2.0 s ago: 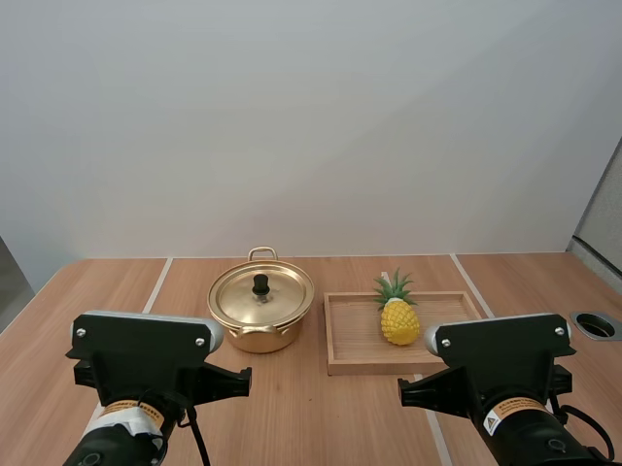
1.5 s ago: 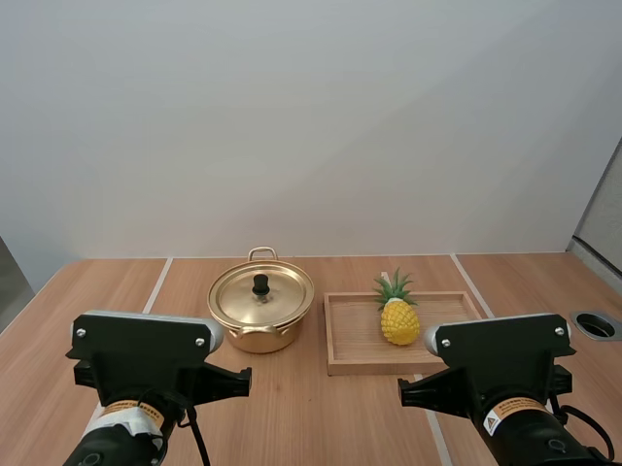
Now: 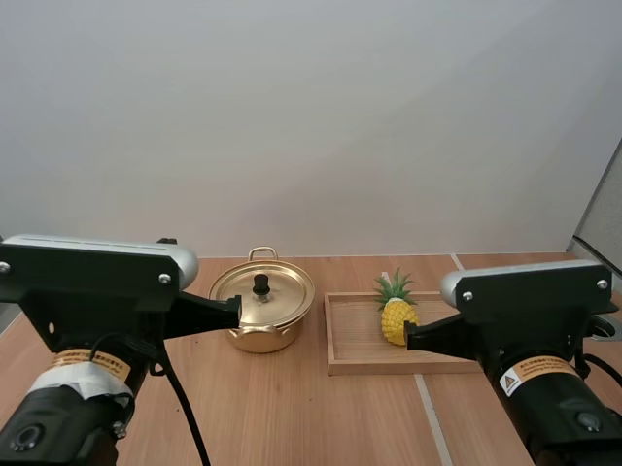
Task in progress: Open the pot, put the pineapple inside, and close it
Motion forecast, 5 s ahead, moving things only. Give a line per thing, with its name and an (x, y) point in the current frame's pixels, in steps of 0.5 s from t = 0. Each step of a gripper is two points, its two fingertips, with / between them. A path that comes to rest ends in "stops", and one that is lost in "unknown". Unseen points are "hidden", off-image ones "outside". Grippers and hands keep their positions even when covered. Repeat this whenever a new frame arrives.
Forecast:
robot's left gripper: (168, 241)/(168, 241) (81, 87)/(81, 87) outside outside (150, 3)/(150, 3) outside/(182, 6) (123, 46)/(195, 64) (208, 172)/(249, 202) (236, 222)/(266, 252) (240, 228)/(266, 262) (239, 230)/(263, 266)
robot's right gripper: (467, 274)/(467, 274) (538, 117)/(538, 117) outside outside (493, 0)/(493, 0) outside (453, 7)/(529, 5) (453, 7)/(529, 5) (438, 88)/(506, 87) (423, 228)/(483, 216) (416, 279)/(473, 266)

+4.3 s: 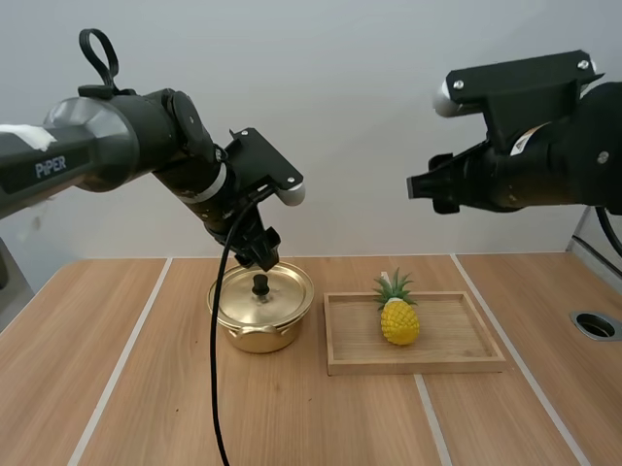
gold pot lid with black knob: (261, 293) (261, 293) (261, 293) (261, 293) (261, 293) (261, 293) (258, 286) (253, 256) hidden hidden hidden
robot's left gripper: (245, 224)/(273, 257) (238, 228)/(263, 263) (243, 249)/(264, 282) (250, 248)/(269, 278) (255, 258)/(273, 286) (255, 265)/(273, 293) (261, 274)/(267, 284) (255, 236)/(261, 248) outside outside outside
robot's right gripper: (433, 162)/(496, 156) (420, 275)/(478, 261) (414, 280)/(470, 268) (410, 280)/(467, 268) stops

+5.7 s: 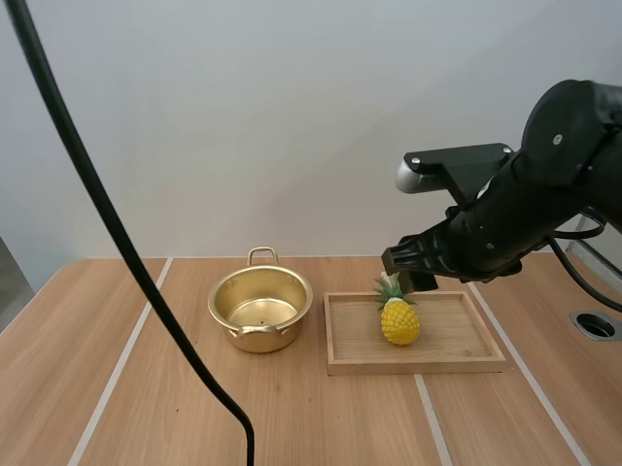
toy pineapple: (398, 312) (398, 312) (398, 312) (398, 312) (398, 312) (398, 312) (397, 314) (395, 300) (397, 191) (338, 164) (273, 199)
robot's right gripper: (402, 282)/(457, 273) (390, 290)/(438, 287) (384, 297)/(429, 296) (380, 308)/(423, 308) (377, 319)/(419, 321) (376, 323)/(417, 323) (372, 324)/(408, 326) (370, 306)/(407, 309) (365, 199)/(407, 202) (305, 180)/(343, 180) (248, 225)/(282, 211)

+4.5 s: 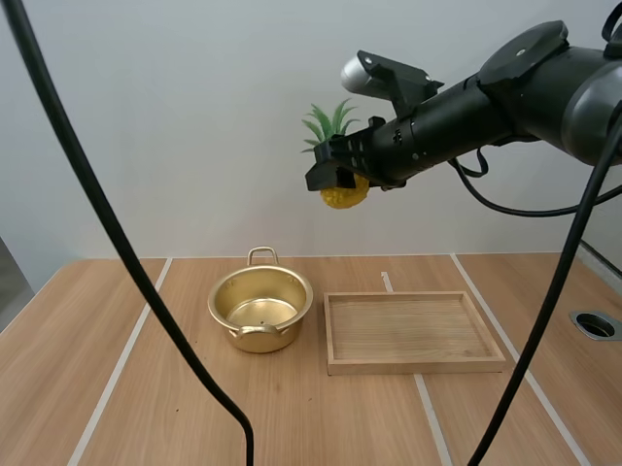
toy pineapple: (338, 164) (273, 199) (250, 249) (263, 276) (264, 290) (265, 300) (266, 301) (267, 302) (265, 309) stops
robot's right gripper: (305, 180)/(343, 180) (248, 225)/(282, 211) (236, 270)/(265, 253) (252, 295)/(276, 276) (259, 316)/(282, 296) (258, 324)/(281, 304) (261, 325)/(283, 305) (263, 327)/(285, 306) (254, 328)/(281, 307) (254, 323)/(281, 301) (246, 263)/(277, 242)

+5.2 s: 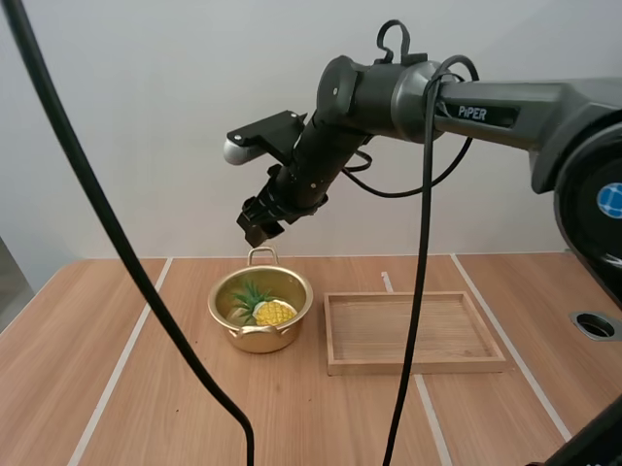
gold pot lid with black knob: hidden hidden hidden hidden hidden hidden hidden hidden hidden (158, 0) (190, 115)
robot's left gripper: outside outside outside outside outside outside outside outside outside outside (183, 84)/(206, 89)
robot's right gripper: (250, 239)/(285, 218) (331, 162)/(379, 143) (427, 110)/(494, 94) (471, 114)/(492, 110) (453, 141)/(454, 141) (444, 244)/(444, 244) (439, 245)/(439, 245) stops

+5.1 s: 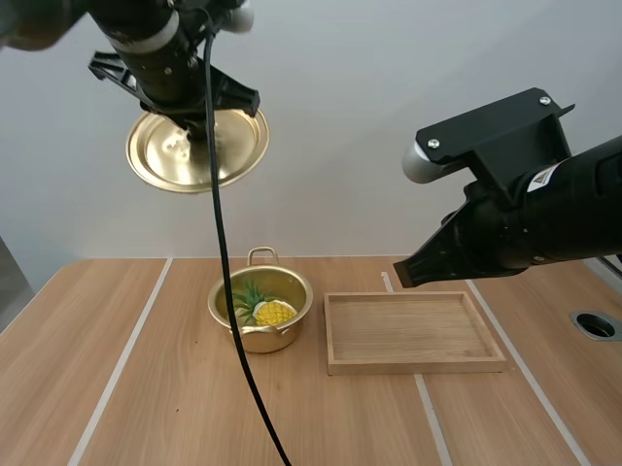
gold pot lid with black knob: (197, 144) (219, 220) (237, 274) (249, 280) (255, 271) (260, 274) (260, 277) (263, 288) (262, 293) stops
robot's left gripper: (187, 113)/(209, 119) (208, 215)/(226, 221) (229, 251)/(246, 256) (243, 265)/(258, 269) (262, 257)/(276, 263) (257, 255)/(270, 261) (257, 255)/(271, 261) (258, 271)/(271, 277) (258, 273)/(271, 279) (256, 279)/(270, 284) (256, 279)/(269, 285)

